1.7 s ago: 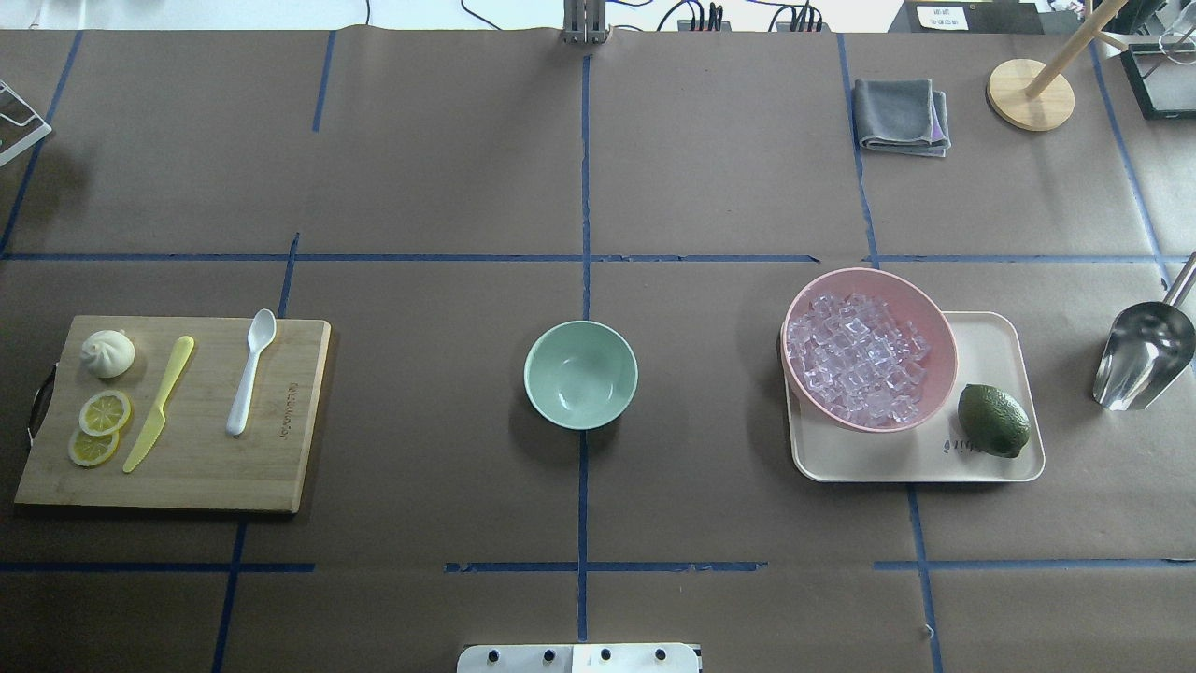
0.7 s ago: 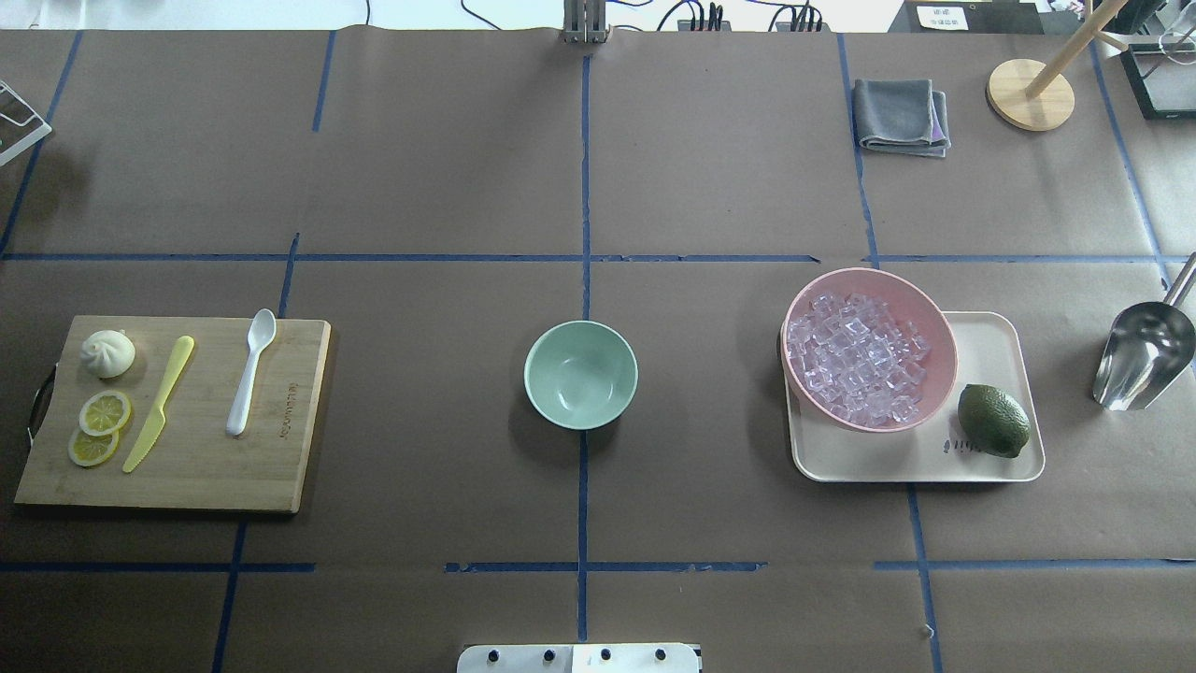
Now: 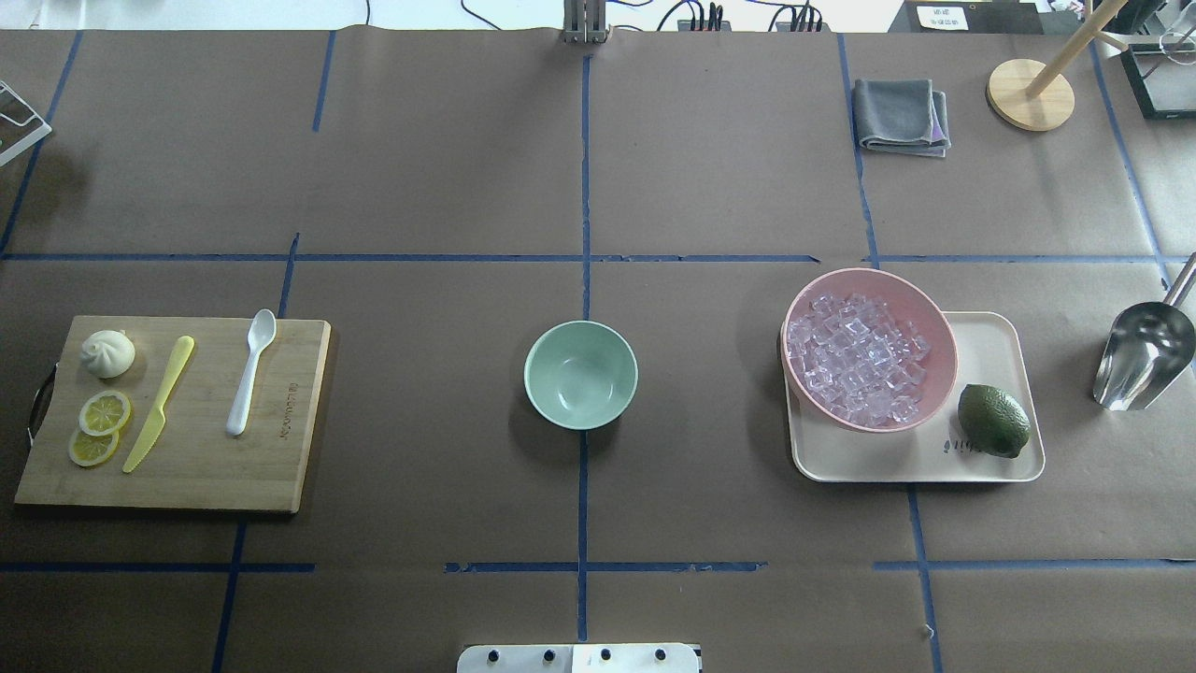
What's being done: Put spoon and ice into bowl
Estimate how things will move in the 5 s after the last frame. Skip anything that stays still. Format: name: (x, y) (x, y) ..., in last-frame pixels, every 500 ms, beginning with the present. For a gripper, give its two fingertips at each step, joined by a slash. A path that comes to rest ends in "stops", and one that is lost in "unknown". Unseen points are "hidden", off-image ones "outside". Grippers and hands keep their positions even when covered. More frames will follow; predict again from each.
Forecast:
white plastic spoon: (250, 370) (250, 370) (250, 370) (250, 370) (250, 370) (250, 370) (250, 370) (272, 366) (311, 360) (350, 353) (414, 362)
robot's left gripper: outside (17, 295)/(85, 313) (138, 343)/(211, 356) (195, 351)/(263, 364) (219, 347)/(275, 359) (226, 351)/(273, 360) (237, 360)/(276, 368) (248, 365)/(267, 369) (256, 364)/(266, 367) (307, 339)/(318, 343) (421, 368)/(430, 373)

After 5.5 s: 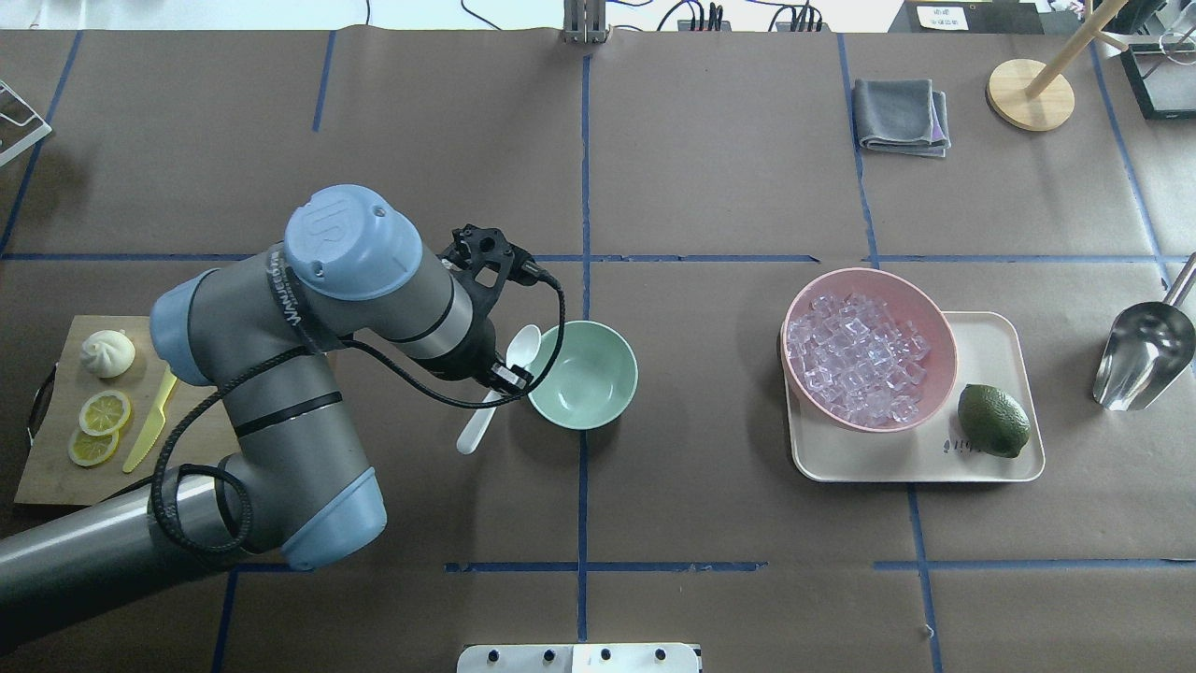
white plastic spoon: (499, 387) (551, 389) (562, 390) stops
robot's left gripper: (496, 384)/(505, 389) (552, 386)/(562, 392) (549, 367)/(586, 389) (501, 342)/(562, 380) (331, 270)/(387, 312) (54, 216)/(121, 245) outside outside outside stops
robot's right gripper: outside outside outside outside outside outside outside (1166, 257)/outside (989, 260)/(1060, 252) (876, 313)/(947, 303) (843, 360)/(906, 344)

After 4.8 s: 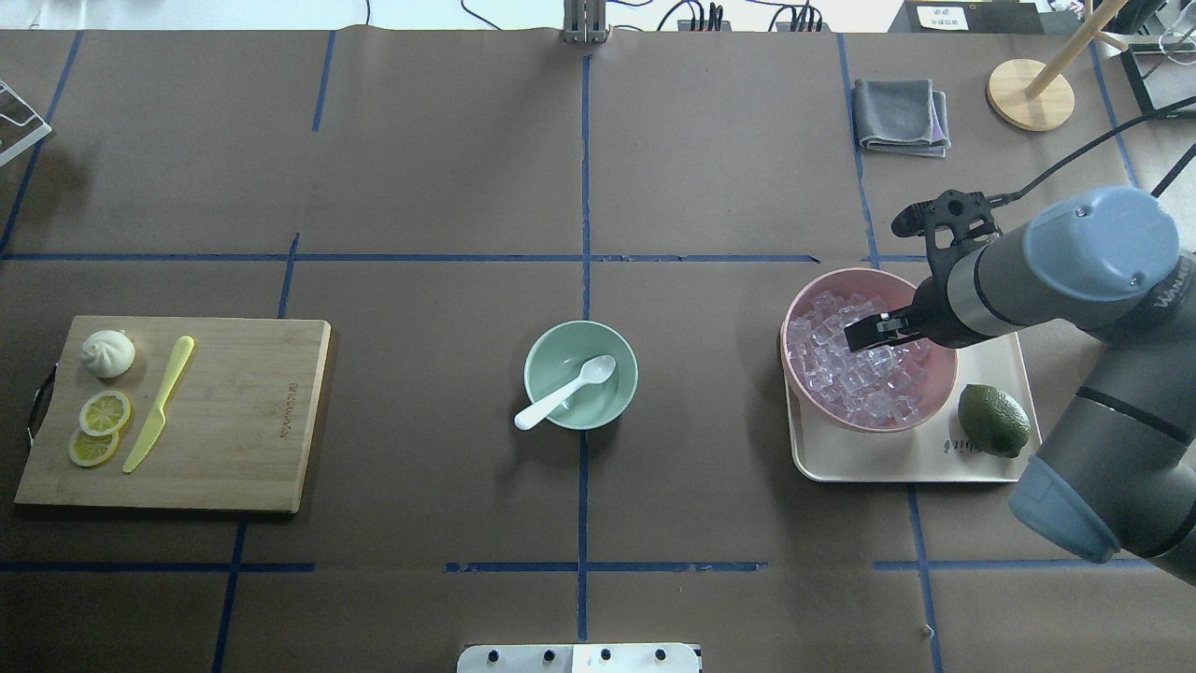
clear ice cube: (869, 359) (869, 359) (869, 359) (869, 359) (863, 355) (811, 335) (723, 327) hidden hidden hidden hidden
robot's right gripper: (852, 343)/(921, 328) (845, 367)/(892, 351) (856, 359)/(895, 343) (864, 358)/(893, 345) (867, 353)/(882, 347) (818, 339)/(834, 335) (670, 329)/(688, 329) (568, 350)/(585, 355) (568, 365)/(586, 371) (544, 363)/(607, 385) (546, 335)/(616, 358)

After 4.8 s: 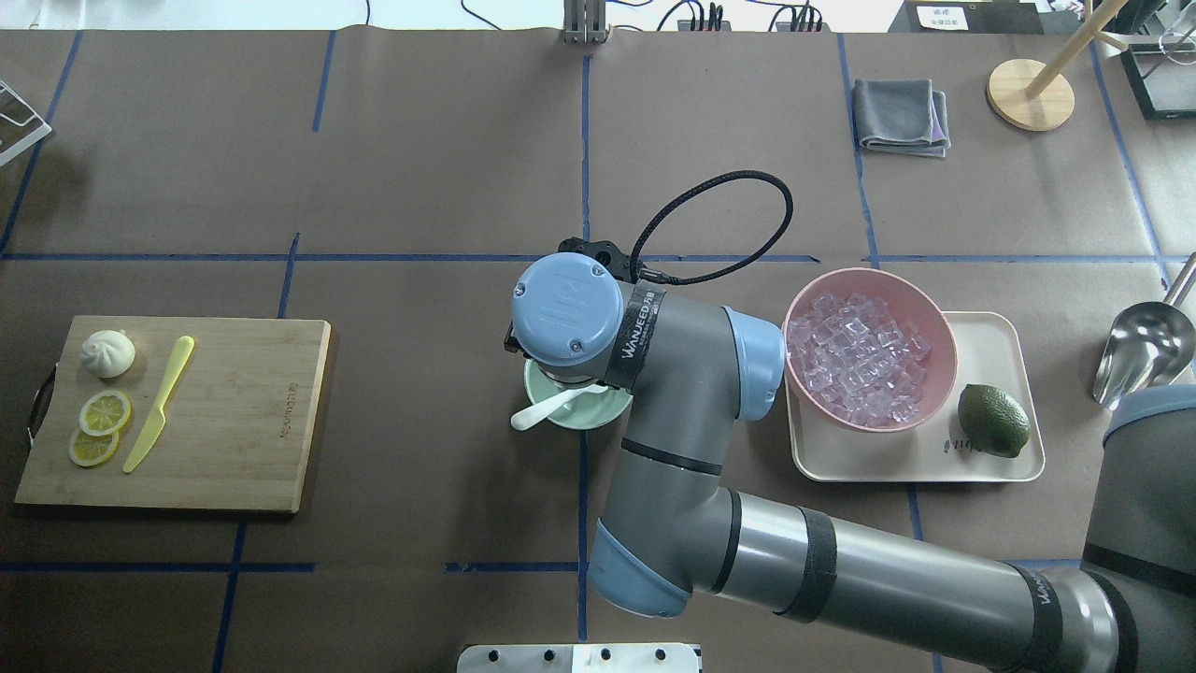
robot's right gripper: (539, 355)/(608, 380) (581, 288)/(652, 308) (746, 179)/(820, 185) (981, 117)/(1055, 106) outside outside outside outside stops

